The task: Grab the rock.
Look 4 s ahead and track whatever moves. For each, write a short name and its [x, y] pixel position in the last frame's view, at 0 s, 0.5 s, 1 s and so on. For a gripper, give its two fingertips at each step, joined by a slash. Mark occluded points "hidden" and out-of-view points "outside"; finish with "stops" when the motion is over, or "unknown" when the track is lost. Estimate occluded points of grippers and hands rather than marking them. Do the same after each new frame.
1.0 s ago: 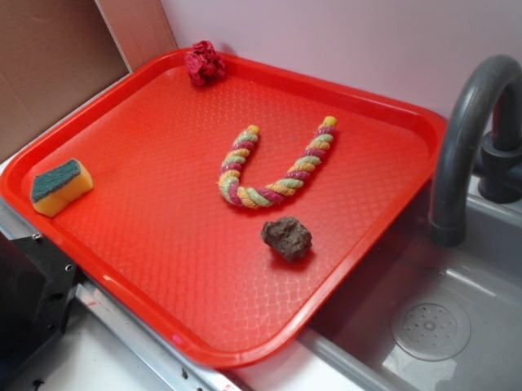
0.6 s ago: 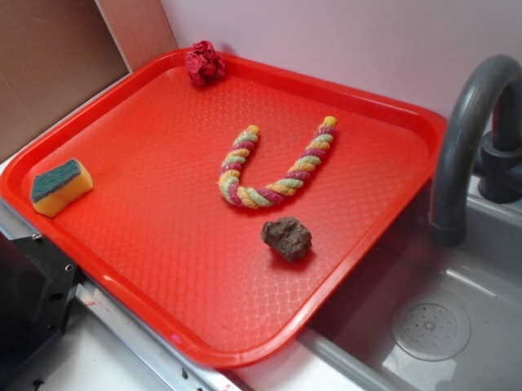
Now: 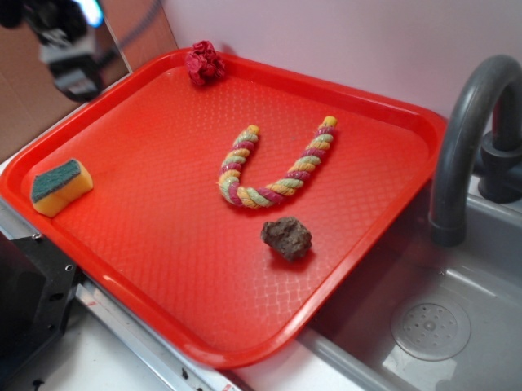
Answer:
brown rock: [287, 239] [287, 239] [287, 239] [288, 239] [290, 238] [292, 238] [294, 238] [251, 181] [156, 55]
robot's right gripper: [92, 27]/[97, 78] [207, 53]/[173, 112] [273, 125]/[207, 169] [308, 184]/[242, 221] [324, 217]/[260, 254] [316, 233]/[255, 270] [318, 239]/[273, 269] [283, 205]/[248, 241] [178, 69]/[167, 103]

